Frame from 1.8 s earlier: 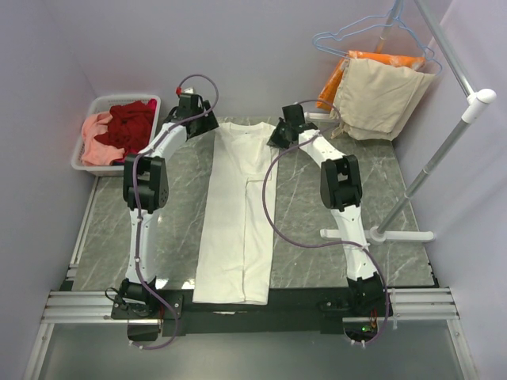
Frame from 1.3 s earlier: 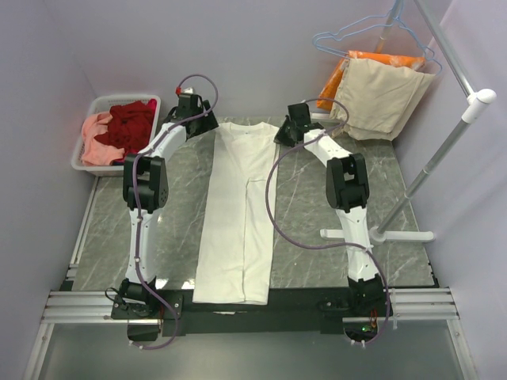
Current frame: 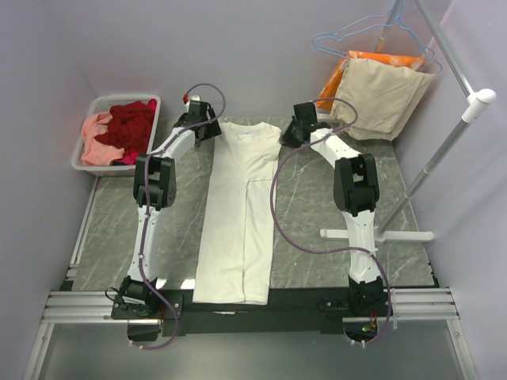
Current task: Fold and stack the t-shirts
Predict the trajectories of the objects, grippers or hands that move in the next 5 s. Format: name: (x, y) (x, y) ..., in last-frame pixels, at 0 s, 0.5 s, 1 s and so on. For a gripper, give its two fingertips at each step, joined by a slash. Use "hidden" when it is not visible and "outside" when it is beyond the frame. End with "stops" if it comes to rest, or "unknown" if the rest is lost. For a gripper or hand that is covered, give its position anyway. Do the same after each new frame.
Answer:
robot's left gripper: (199, 139)/(216, 133) (197, 139)/(214, 133) (197, 141)/(215, 135) (198, 142)/(217, 136) (198, 143)/(217, 137) (196, 145)/(214, 139) (196, 145)/(214, 140) (192, 145)/(211, 139) (178, 185)/(200, 177) (187, 232)/(209, 224) (179, 265)/(197, 257)
robot's right gripper: (281, 142)/(283, 143) (283, 154)/(286, 155) (268, 172)/(271, 173) (270, 176)/(273, 176) (271, 177)/(271, 177) (274, 177)/(274, 177) (273, 185)/(273, 185) (279, 169)/(288, 171) (293, 184)/(302, 186) (278, 227)/(288, 227) (261, 261)/(271, 259)

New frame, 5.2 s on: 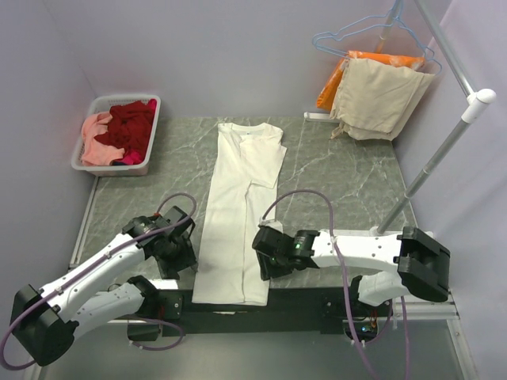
white t-shirt: (240, 214) (240, 214) (240, 214) (240, 212) (241, 210) (242, 205) (245, 189) (246, 180) stops
robot's left gripper: (180, 277)/(196, 269) (186, 288)/(203, 282) (191, 292)/(201, 288) (194, 291)/(199, 289) (202, 287)/(202, 287) (204, 264)/(204, 264) (209, 236)/(209, 236) (210, 200)/(210, 200) (210, 188)/(210, 188) (213, 183)/(216, 183) (206, 171)/(215, 169)
robot's right gripper: (262, 277)/(272, 274) (261, 284)/(271, 282) (263, 286)/(272, 284) (259, 288)/(260, 287) (265, 286)/(265, 286) (263, 269)/(263, 269) (271, 237)/(271, 237) (271, 205)/(271, 205) (266, 194)/(266, 194) (267, 192)/(271, 192) (268, 188)/(274, 188)

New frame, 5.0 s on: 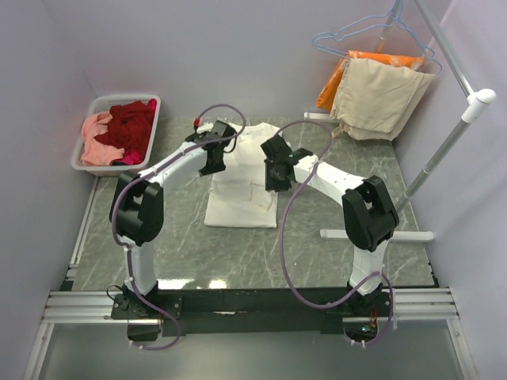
robot's left gripper: (206, 173)/(214, 171) (206, 203)/(211, 202) (210, 199)/(214, 198) (213, 182)/(218, 181) (212, 163)/(216, 162) (201, 173)/(208, 172) (197, 205)/(208, 201) (203, 220)/(212, 216) (204, 223)/(212, 219) (208, 221)/(213, 219) (206, 230)/(206, 230)
robot's right gripper: (269, 190)/(274, 190) (267, 214)/(272, 214) (261, 208)/(266, 207) (264, 189)/(267, 189) (272, 168)/(274, 168) (285, 169)/(289, 170) (278, 208)/(287, 210) (269, 214)/(277, 215) (268, 221)/(275, 222) (271, 226)/(271, 226) (270, 233)/(270, 233)

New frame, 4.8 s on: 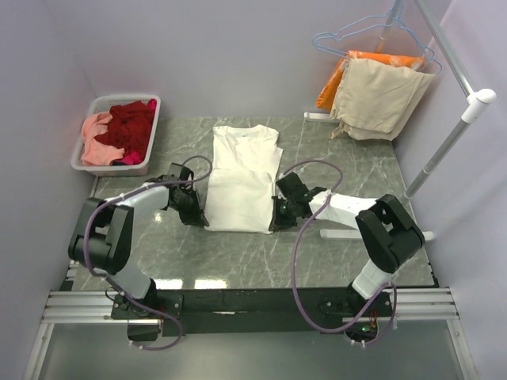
white t-shirt: (243, 179) (244, 185) (244, 191) (245, 192) (245, 186) (244, 181) (243, 177) stops
robot's left gripper: (208, 224)/(208, 224) (205, 241)/(205, 241) (206, 241)/(206, 241) (206, 214)/(206, 214) (210, 184)/(210, 184) (210, 165)/(210, 165) (214, 157)/(214, 157) (207, 147)/(221, 141) (211, 146)/(227, 141) (216, 161)/(232, 158) (209, 159)/(224, 155)
robot's right gripper: (270, 229)/(270, 229) (271, 244)/(271, 244) (279, 243)/(279, 243) (278, 219)/(278, 219) (280, 178)/(280, 178) (273, 155)/(273, 155) (271, 145)/(271, 145) (270, 135)/(273, 136) (273, 159)/(277, 159) (255, 188)/(258, 188) (260, 202)/(262, 202)

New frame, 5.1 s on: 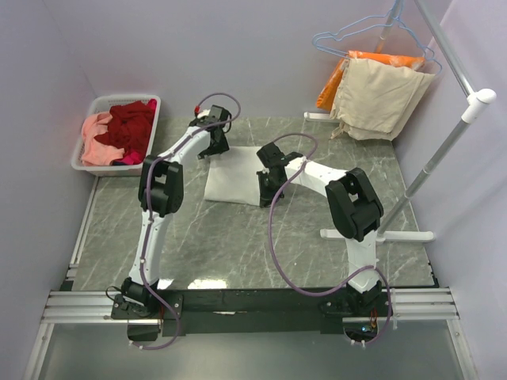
white t-shirt: (242, 175) (242, 175) (242, 175) (242, 175) (242, 175) (242, 175) (243, 174) (264, 176) (307, 169) (333, 164) (351, 165)
beige garment: (378, 98) (378, 98) (378, 98) (378, 98) (378, 98) (378, 98) (378, 98) (378, 98) (378, 98) (384, 97) (390, 95)
robot's left gripper: (204, 157)/(219, 152) (197, 153)/(212, 147) (182, 141)/(198, 134) (184, 155)/(201, 148) (180, 152)/(198, 145) (177, 151)/(195, 144) (170, 147)/(189, 139) stops
robot's right gripper: (262, 205)/(264, 205) (262, 206)/(263, 206) (259, 187)/(272, 188) (269, 168)/(286, 173) (268, 172)/(285, 178) (263, 174)/(278, 181) (265, 178)/(265, 178) (287, 180)/(287, 180) (333, 172)/(333, 172) (358, 165)/(358, 165) (374, 167)/(381, 168)

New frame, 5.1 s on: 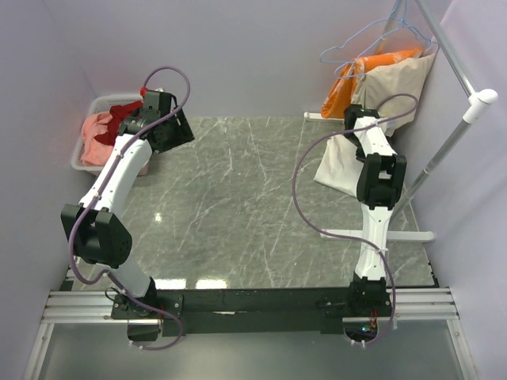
white t-shirt: (353, 165) (354, 166) (355, 166) (362, 168) (375, 169) stops
beige garment: (391, 95) (381, 98) (377, 98) (378, 98) (383, 98) (380, 98) (378, 98) (379, 98) (379, 98) (382, 97) (384, 97)
robot's right gripper: (374, 166)/(382, 168) (344, 160)/(354, 162) (321, 178)/(329, 180) (329, 179)/(337, 180) (353, 193)/(362, 193) (358, 193)/(366, 193) (355, 184)/(362, 185) (348, 171)/(356, 173) (347, 176)/(355, 177) (354, 173)/(361, 175) (351, 172)/(359, 174)

